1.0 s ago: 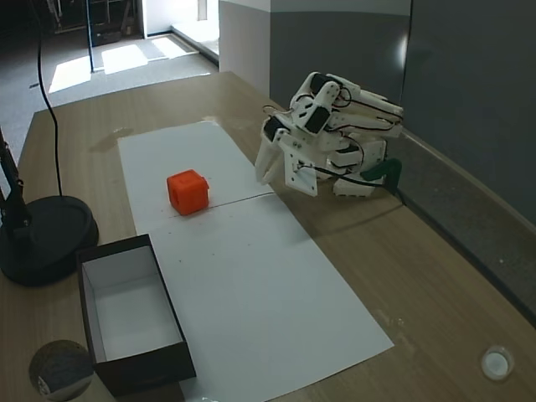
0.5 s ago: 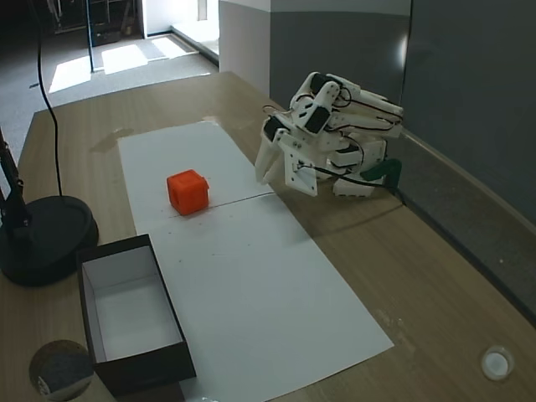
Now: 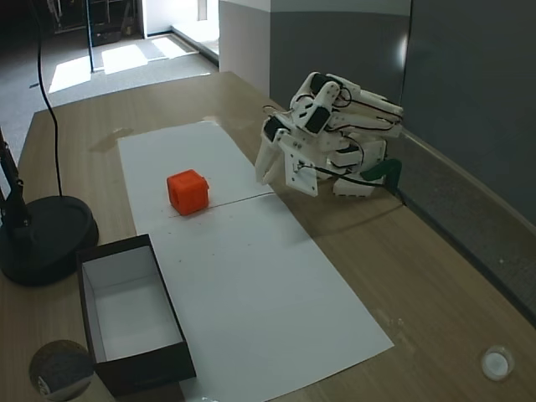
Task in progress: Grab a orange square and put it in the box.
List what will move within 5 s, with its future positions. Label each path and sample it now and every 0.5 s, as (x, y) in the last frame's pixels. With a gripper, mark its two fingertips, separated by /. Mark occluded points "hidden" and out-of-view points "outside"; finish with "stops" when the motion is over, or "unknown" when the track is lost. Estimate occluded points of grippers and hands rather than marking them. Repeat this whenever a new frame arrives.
orange cube: (188, 193) (188, 193) (188, 193) (188, 193) (188, 193) (188, 193) (179, 179) (148, 150) (139, 191) (121, 224) (125, 263)
white robot gripper: (258, 181)/(263, 183) (252, 177)/(257, 180) (202, 139)/(228, 157) (162, 120)/(204, 146) (159, 171)/(201, 179) (163, 189)/(199, 195) (157, 176)/(194, 178) (129, 138)/(174, 139) (121, 175)/(167, 178) (95, 210)/(149, 216) (112, 167)/(143, 172)

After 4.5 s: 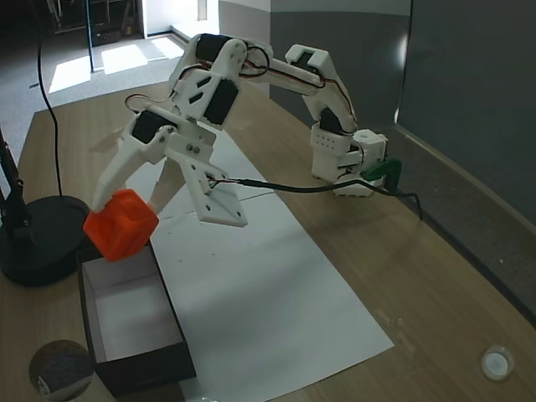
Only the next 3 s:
orange cube: (121, 224) (125, 263) (130, 301) stops
white robot gripper: (95, 210)/(149, 216) (112, 167)/(143, 172) (129, 124)/(137, 128) outside outside (243, 49)/(243, 55) (241, 156)/(247, 160)

